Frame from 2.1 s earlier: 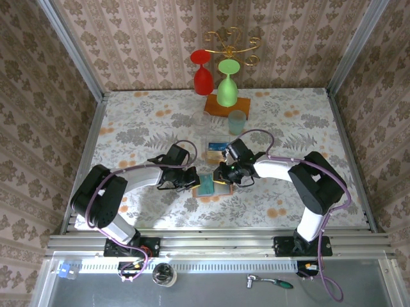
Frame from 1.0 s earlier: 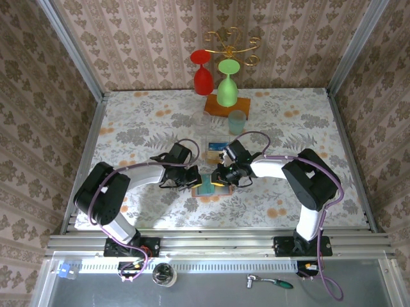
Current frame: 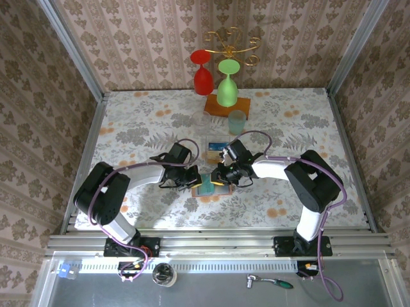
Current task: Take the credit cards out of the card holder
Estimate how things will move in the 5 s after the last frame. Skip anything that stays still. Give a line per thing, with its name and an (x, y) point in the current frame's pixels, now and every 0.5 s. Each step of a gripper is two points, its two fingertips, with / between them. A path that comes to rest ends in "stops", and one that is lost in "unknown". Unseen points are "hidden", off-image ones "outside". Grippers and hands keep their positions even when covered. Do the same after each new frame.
teal credit card: (206, 184) (206, 184) (206, 184) (208, 183) (212, 183) stops
robot's left gripper: (200, 183)/(200, 183) (200, 183)/(200, 183) (200, 183)/(200, 183) (200, 183)/(200, 183) (200, 183)/(200, 183) (199, 183)/(199, 182) (196, 181)/(197, 181) (193, 186)/(194, 186) stops
robot's right gripper: (211, 181)/(213, 181) (211, 181)/(213, 182) (212, 181)/(214, 182) (213, 181)/(215, 181) (217, 179)/(217, 179) (221, 177)/(221, 177) (219, 175)/(219, 175) stops

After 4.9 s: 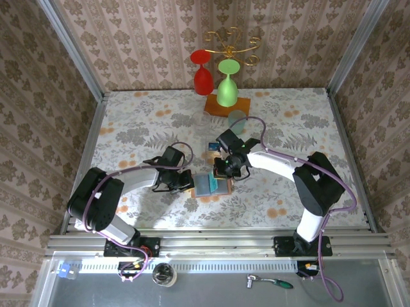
teal credit card: (213, 182) (215, 182) (215, 183) (215, 181) (217, 169) (219, 157) (220, 146) (220, 135) stops
robot's left gripper: (192, 187)/(193, 187) (192, 187)/(192, 187) (192, 187)/(192, 187) (192, 187)/(192, 187) (189, 183)/(190, 183) (187, 182)/(187, 182) (185, 180)/(185, 180) (181, 178)/(181, 178) stops
robot's right gripper: (216, 177)/(216, 177) (217, 177)/(218, 177) (215, 178)/(218, 179) (216, 179)/(216, 179) (219, 171)/(220, 171) (227, 160)/(227, 159) (226, 141)/(226, 141) (221, 135)/(221, 134) (221, 138)/(221, 137) (222, 133)/(222, 131) (220, 128)/(220, 126)

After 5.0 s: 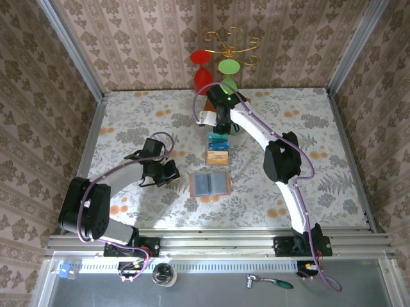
robot's left gripper: (178, 177)/(178, 177) (178, 177)/(178, 177) (179, 175)/(180, 175) (180, 174)/(181, 174) (181, 175)/(182, 175) (186, 182)/(186, 182) (190, 185)/(190, 185) stops
robot's right gripper: (220, 130)/(221, 127) (219, 129)/(220, 127) (220, 132)/(221, 129) (218, 137)/(219, 134) (212, 149)/(214, 146) (206, 168)/(209, 168) (205, 177)/(208, 177) (202, 182)/(207, 183) (200, 183)/(205, 184) (203, 184)/(208, 184) (205, 184)/(210, 185)

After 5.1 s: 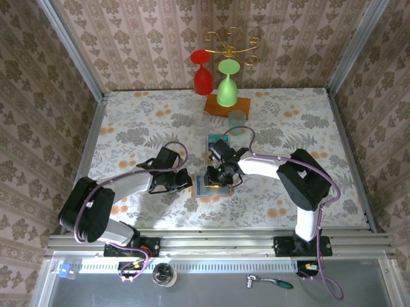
robot's left gripper: (190, 185)/(191, 185) (193, 184)/(197, 182) (198, 181)/(203, 178) (201, 182)/(206, 180) (200, 184)/(206, 181) (201, 184)/(207, 181) (203, 182)/(208, 180) (213, 176)/(219, 173) (219, 182)/(226, 180) (221, 181)/(229, 178) (217, 173)/(224, 170)
robot's right gripper: (206, 184)/(211, 185) (208, 184)/(212, 185) (210, 184)/(212, 184) (210, 184)/(213, 184) (211, 184)/(213, 185) (213, 184)/(214, 184) (212, 183)/(215, 185) (224, 172)/(228, 174) (236, 170)/(242, 171) (236, 170)/(244, 172) (234, 172)/(241, 174)

